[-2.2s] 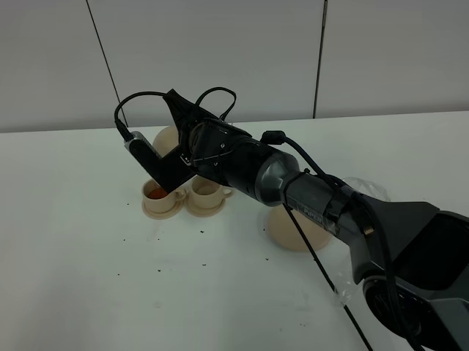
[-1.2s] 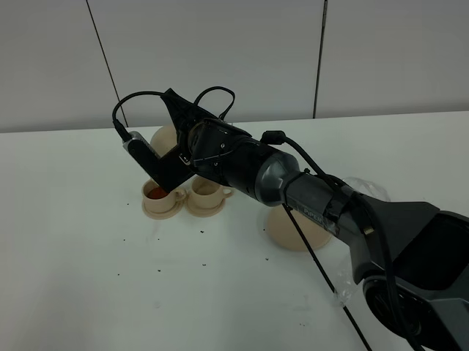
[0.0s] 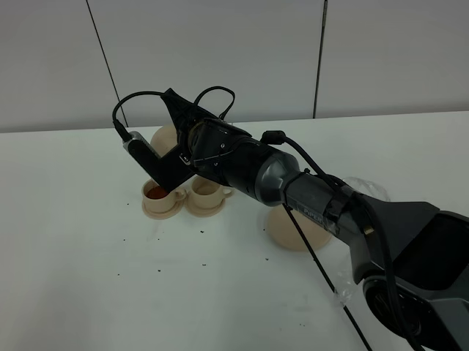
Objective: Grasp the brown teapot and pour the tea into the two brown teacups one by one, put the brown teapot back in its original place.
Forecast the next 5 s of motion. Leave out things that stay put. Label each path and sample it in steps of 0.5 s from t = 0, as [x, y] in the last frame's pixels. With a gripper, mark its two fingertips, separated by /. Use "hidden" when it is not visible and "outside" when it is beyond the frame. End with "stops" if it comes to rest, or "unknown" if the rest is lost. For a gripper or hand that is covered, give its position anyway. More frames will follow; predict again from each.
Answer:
brown teapot: [174, 148] [174, 148] [174, 148] [174, 148] [174, 148] [174, 148] [174, 148] [181, 148] [182, 149] [187, 150] [207, 150]
black robot gripper: [203, 155]/[207, 148] [203, 155]/[207, 148] [203, 155]/[207, 148] [203, 155]/[207, 148] [203, 155]/[207, 148] [203, 155]/[207, 148] [203, 156]/[207, 148] [209, 159]/[213, 152] [209, 160]/[213, 154] [213, 163]/[218, 156] [232, 163]/[238, 156]

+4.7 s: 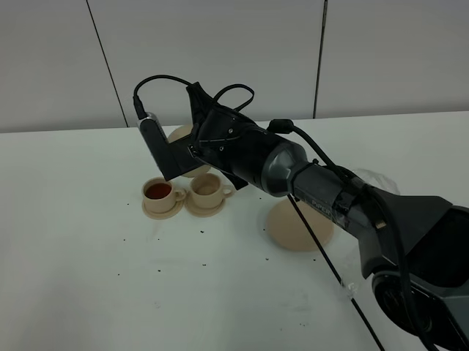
brown teapot: [191, 151] [219, 149] [228, 152] [237, 155] [237, 152] [235, 153] [233, 155] [233, 158] [231, 156] [228, 152] [232, 154]
black robot gripper: [216, 164]/[221, 157] [244, 162]/[249, 156] [253, 165]/[258, 158] [261, 167]/[267, 161] [262, 164]/[267, 158] [260, 164]/[265, 157] [259, 165]/[264, 158] [259, 166]/[264, 159] [258, 163]/[262, 156] [255, 158]/[259, 151] [258, 159]/[263, 153]

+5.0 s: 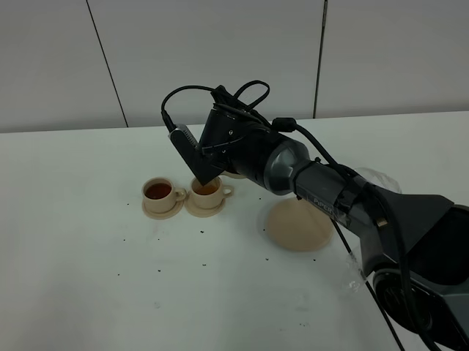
black robot gripper: [259, 159]/[263, 153] [254, 159]/[257, 152] [251, 159]/[254, 153] [249, 159]/[253, 153] [248, 159]/[252, 152] [248, 157]/[252, 151] stops

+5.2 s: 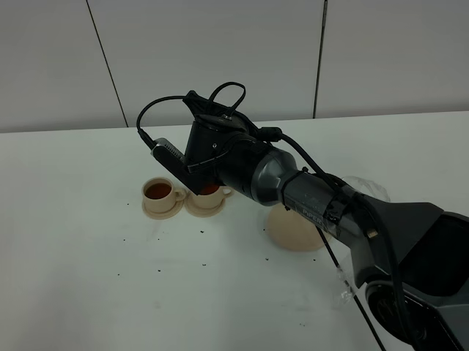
black robot gripper: [247, 154]/[250, 148] [247, 154]/[250, 147] [247, 153]/[249, 146] [247, 152]/[249, 146] [247, 151]/[249, 145] [247, 151]/[249, 144] [247, 151]/[249, 144] [247, 152]/[249, 145] [247, 156]/[250, 150] [247, 161]/[250, 155] [245, 168]/[249, 162]

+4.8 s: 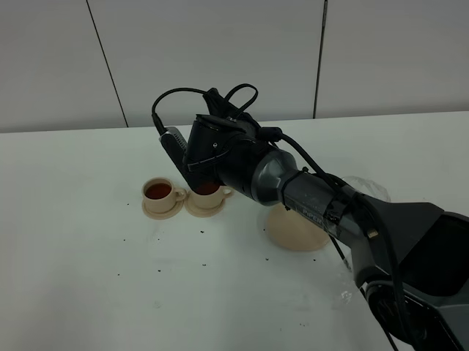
brown teapot: hidden hidden [219, 163] [216, 165] [212, 169] [207, 172] [208, 178] [214, 184] [217, 181] [241, 167] [273, 152]
black robot gripper: [245, 165]/[250, 159] [244, 172]/[249, 166] [243, 177]/[249, 171] [240, 181]/[246, 176] [236, 186]/[243, 181] [233, 190]/[239, 186] [234, 196]/[240, 192] [238, 201]/[245, 197] [240, 200]/[247, 196] [261, 188]/[269, 184] [288, 173]/[296, 169]

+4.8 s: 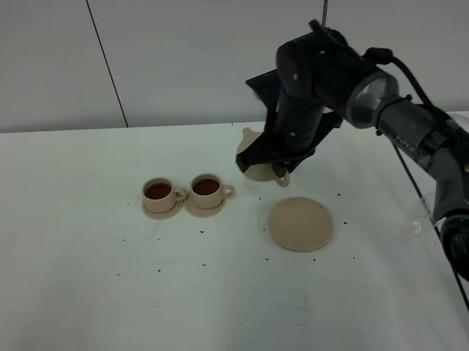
brown teapot: [263, 156] [283, 147] [298, 172] [301, 199] [297, 208] [295, 212] [296, 215] stops
black robot gripper: [279, 177]/[287, 173] [298, 169]/[306, 165] [314, 194]/[322, 191] [318, 223]/[327, 220] [313, 234]/[322, 232] [311, 238]/[320, 235] [313, 241]/[322, 238] [315, 242]/[325, 238] [319, 248]/[334, 242] [331, 258]/[354, 249] [343, 269]/[374, 256]

